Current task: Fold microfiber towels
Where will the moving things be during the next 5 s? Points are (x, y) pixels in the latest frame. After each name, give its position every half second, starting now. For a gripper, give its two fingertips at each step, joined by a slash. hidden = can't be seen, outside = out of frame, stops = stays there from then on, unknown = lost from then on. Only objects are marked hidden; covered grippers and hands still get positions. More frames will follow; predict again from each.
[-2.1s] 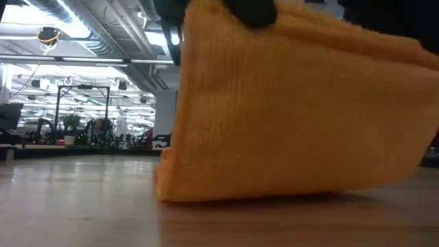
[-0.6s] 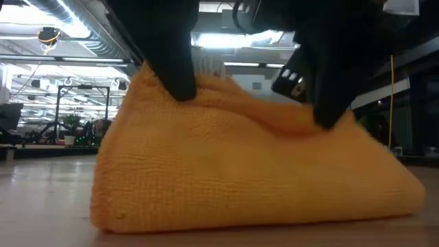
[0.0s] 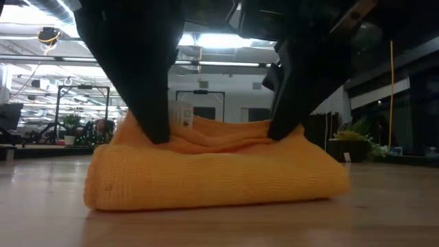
orange microfiber towel: (216, 167) (218, 171) (214, 171) (211, 171) (207, 171) (202, 171) (204, 169) (204, 171) (209, 131) (214, 90) (227, 92)
robot's left gripper: (161, 143)/(161, 143) (131, 144)/(129, 150) (113, 19)/outside (130, 78)/(134, 42) (132, 136)/(136, 122) (122, 179)/(124, 181) (124, 186)/(130, 188) (125, 186)/(130, 189) (129, 120)/(130, 105) outside outside
robot's right gripper: (275, 140)/(273, 141) (254, 136)/(247, 130) (252, 59)/(246, 74) (244, 53)/(235, 85) (223, 114)/(210, 150) (234, 169)/(218, 203) (248, 188)/(222, 219) (225, 204)/(218, 215) (217, 192)/(216, 194) (208, 80)/(208, 82) (230, 88)/(230, 89)

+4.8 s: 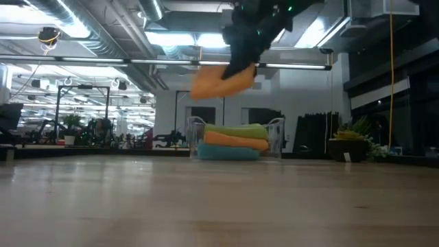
orange microfiber towel: (223, 81) (233, 108) (235, 119) (235, 122) (235, 122) (237, 124) (238, 126) stops
robot's left gripper: outside (153, 4)/outside (155, 7)/outside (156, 7)/outside (158, 4)/outside outside stops
robot's right gripper: (220, 78)/(220, 79) (231, 104)/(231, 104) (235, 120)/(235, 123) (238, 99)/(240, 102) (244, 56)/(249, 66) (221, 85)/(228, 92) (235, 129)/(244, 132) (216, 118)/(225, 120) (216, 132)/(225, 135) (219, 112)/(230, 115) (217, 120)/(230, 124)

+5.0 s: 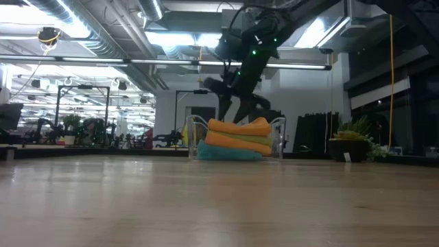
robot's left gripper: outside outside outside (132, 25)/(131, 16) (119, 53)/(117, 44) (119, 59)/(115, 49) stops
robot's right gripper: (217, 120)/(230, 124) (216, 131)/(229, 134) (197, 54)/(206, 64) outside outside outside/(297, 7) (350, 27)/(335, 46) (370, 43)/(352, 60) (365, 49)/(348, 61) stops

